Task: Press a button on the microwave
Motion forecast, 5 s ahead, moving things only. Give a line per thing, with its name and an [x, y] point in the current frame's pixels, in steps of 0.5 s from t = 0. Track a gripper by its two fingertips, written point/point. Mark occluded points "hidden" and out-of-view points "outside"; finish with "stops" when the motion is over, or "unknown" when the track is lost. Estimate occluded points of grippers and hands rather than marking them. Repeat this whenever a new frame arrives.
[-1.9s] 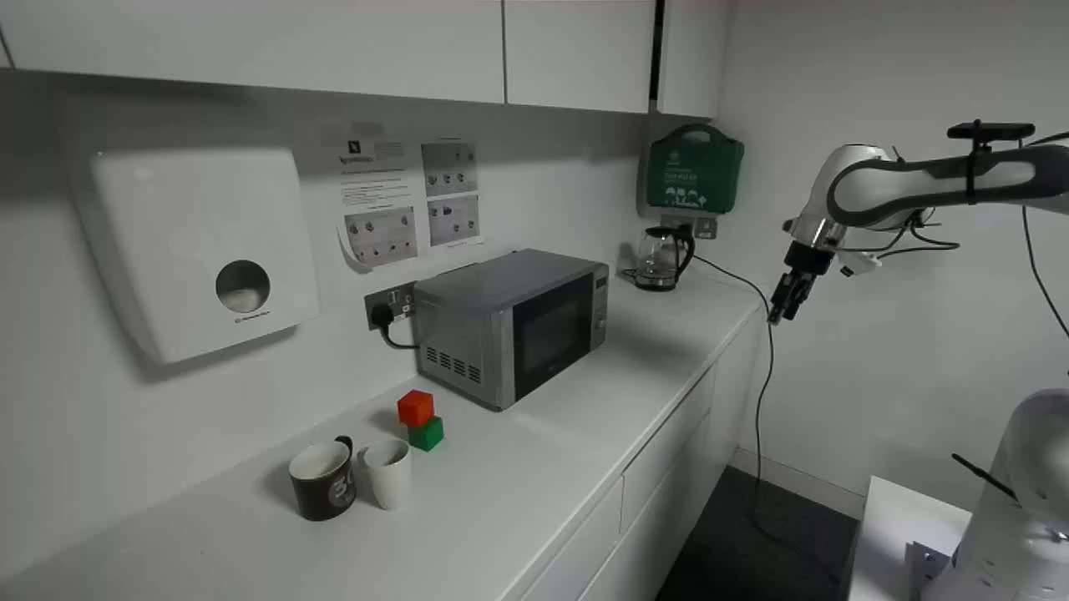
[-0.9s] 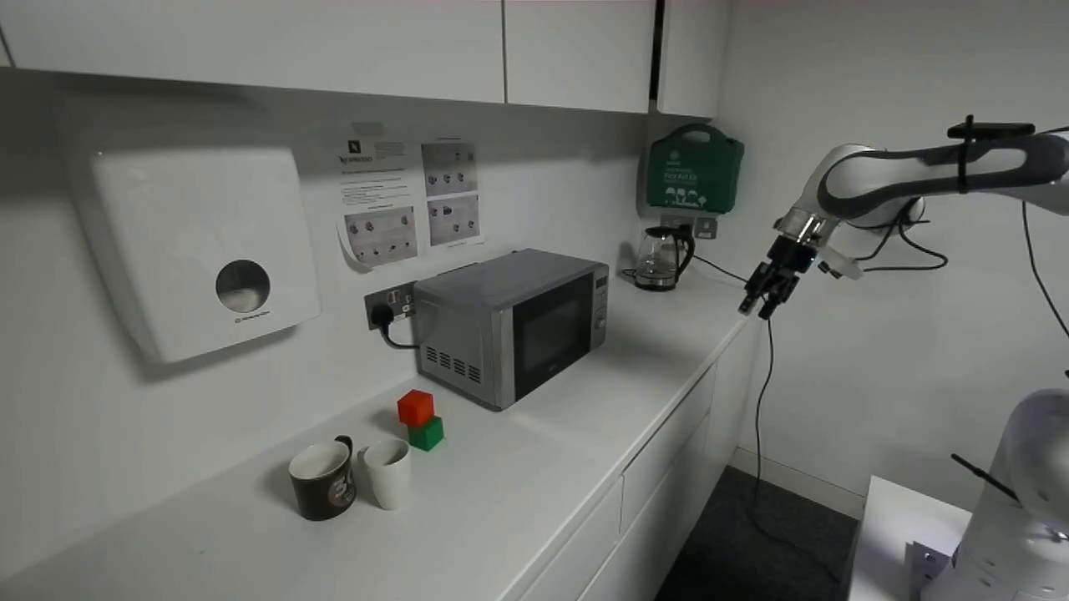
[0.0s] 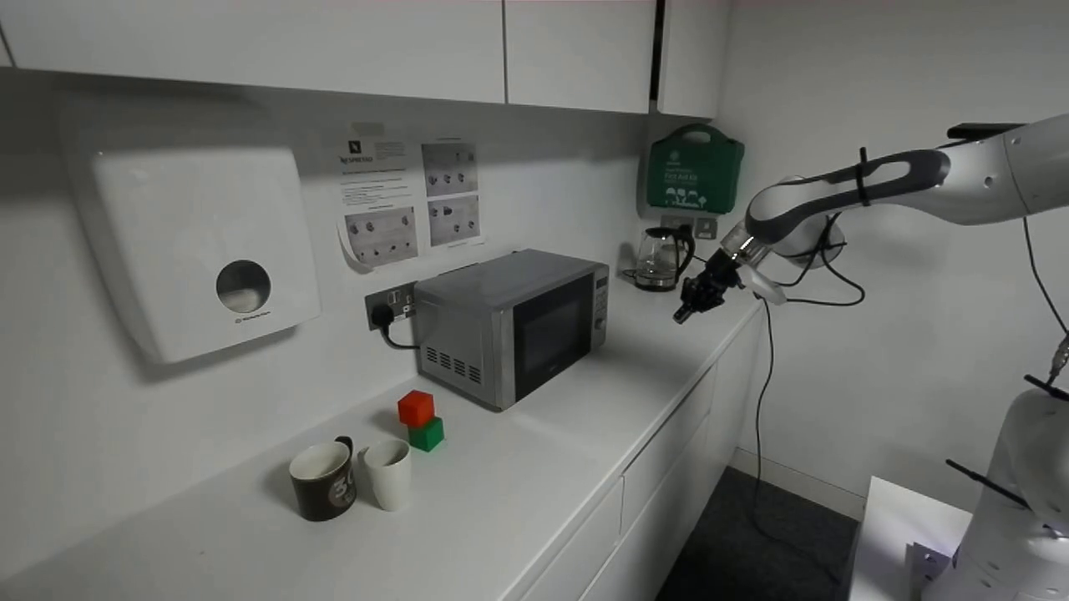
gripper: [677, 321]/[676, 321] [653, 316]/[652, 316] [635, 312]/[635, 312] [633, 308]/[633, 308] [631, 309]/[631, 309] [631, 310]/[631, 310] [631, 310]/[631, 310] [630, 311]/[630, 311] [630, 311]/[630, 311] [626, 309]/[625, 309] [617, 304]/[617, 304]

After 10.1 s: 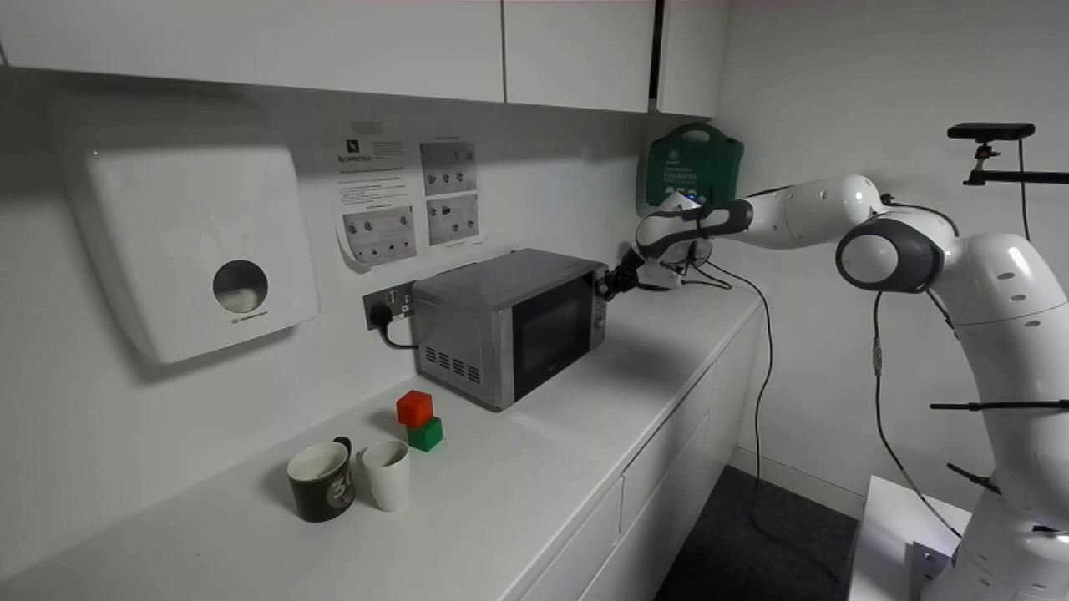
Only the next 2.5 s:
gripper: [606, 300]/[606, 300] [610, 297]/[610, 297] [641, 288]/[641, 288] [663, 295]/[663, 295] [686, 298]/[686, 298] [696, 301]/[690, 300]

